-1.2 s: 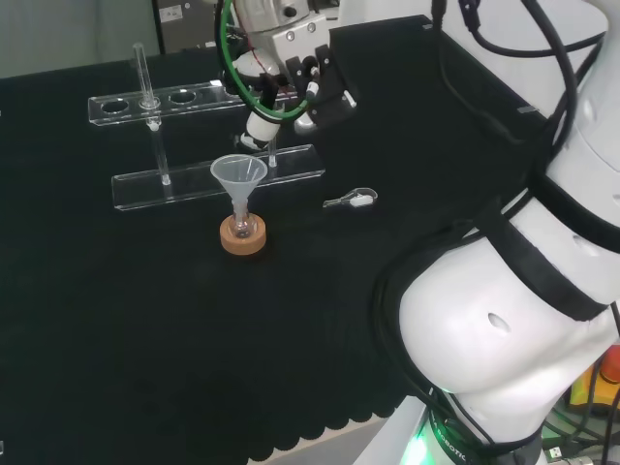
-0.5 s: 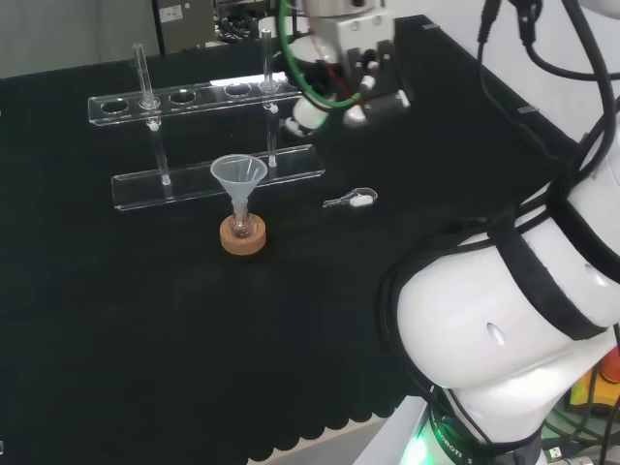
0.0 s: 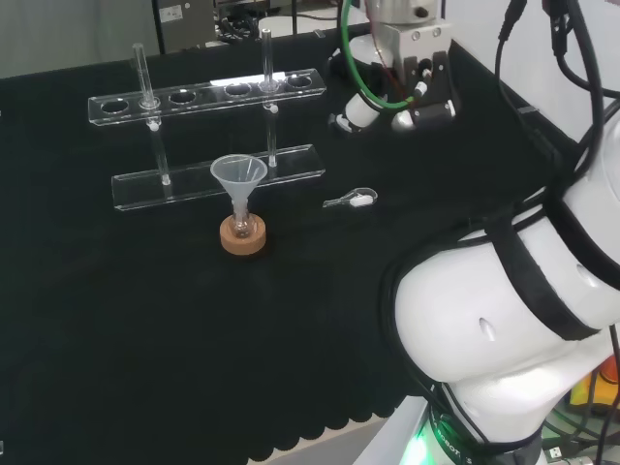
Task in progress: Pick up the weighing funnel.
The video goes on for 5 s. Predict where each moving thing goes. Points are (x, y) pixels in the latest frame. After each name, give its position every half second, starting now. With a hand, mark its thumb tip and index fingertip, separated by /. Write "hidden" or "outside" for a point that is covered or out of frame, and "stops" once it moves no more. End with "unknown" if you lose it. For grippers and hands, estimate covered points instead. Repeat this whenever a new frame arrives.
robot hand: (332, 120)/(330, 74) (350, 140)/(349, 99) (356, 162)/(352, 123) (357, 175)/(355, 139) (358, 184)/(356, 150) (359, 191)/(356, 159) (360, 195)/(356, 164) (361, 200)/(355, 169) (357, 203)/(353, 174) stops

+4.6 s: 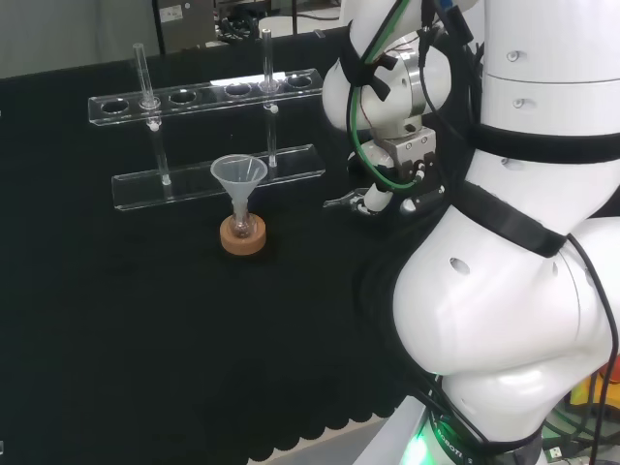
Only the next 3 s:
robot hand: (352, 204)/(351, 175) (354, 206)/(353, 177) (351, 207)/(350, 180) (350, 206)/(350, 182) (353, 207)/(355, 187) (356, 206)/(358, 186) (359, 205)/(362, 185)

